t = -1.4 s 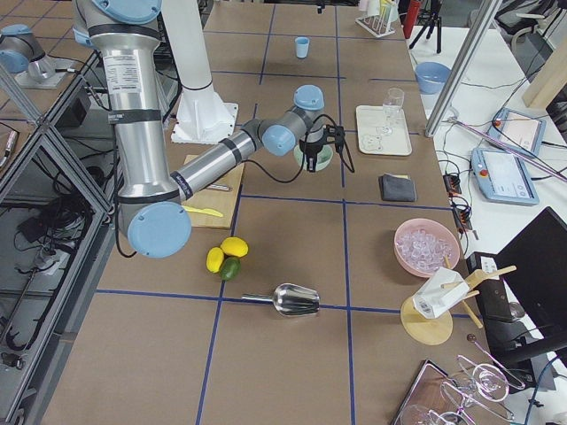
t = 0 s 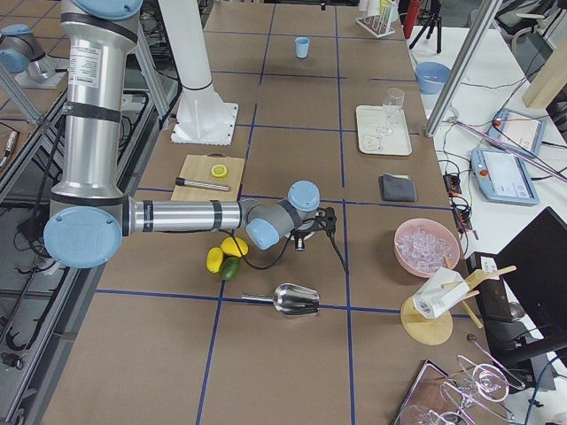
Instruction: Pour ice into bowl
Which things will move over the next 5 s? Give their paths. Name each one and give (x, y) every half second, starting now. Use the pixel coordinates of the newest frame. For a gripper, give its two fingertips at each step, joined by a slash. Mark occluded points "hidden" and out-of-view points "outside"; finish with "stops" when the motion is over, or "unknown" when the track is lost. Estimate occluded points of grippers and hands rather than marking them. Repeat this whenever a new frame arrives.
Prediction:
robot's left gripper: (325, 3)/(323, 8) (325, 2)/(323, 8) (325, 2)/(323, 8) (325, 2)/(323, 8) (326, 1)/(324, 7) outside/(324, 7) outside outside outside stops
robot's right gripper: (298, 240)/(298, 241) (297, 242)/(297, 244) (297, 245)/(297, 247) (300, 236)/(301, 247) (310, 233)/(310, 258) (321, 248)/(325, 276) (337, 257)/(344, 287) (333, 265)/(338, 296) (334, 264)/(338, 294) (334, 258)/(339, 289) (334, 257)/(338, 287)

